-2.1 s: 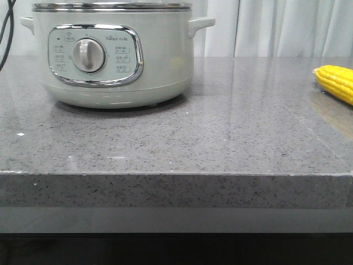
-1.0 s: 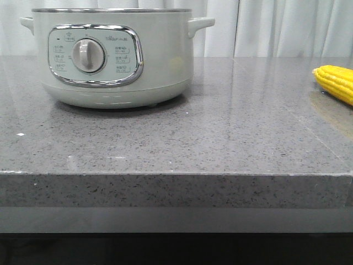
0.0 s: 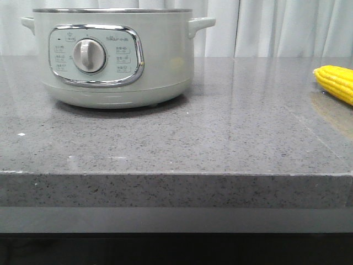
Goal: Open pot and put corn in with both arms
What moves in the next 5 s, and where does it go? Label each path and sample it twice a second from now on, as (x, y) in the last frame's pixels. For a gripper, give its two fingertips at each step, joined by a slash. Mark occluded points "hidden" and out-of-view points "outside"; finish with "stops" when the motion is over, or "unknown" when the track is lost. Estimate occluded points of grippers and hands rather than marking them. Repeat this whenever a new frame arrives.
yellow corn cob: (341, 84) (341, 84) (341, 84) (341, 83) (341, 81) (337, 16) hidden hidden (143, 1) (122, 8) hidden
robot's right gripper: outside outside outside (335, 83)/outside (340, 89)/outside (341, 30)/outside outside outside outside (129, 19)/(150, 22) outside

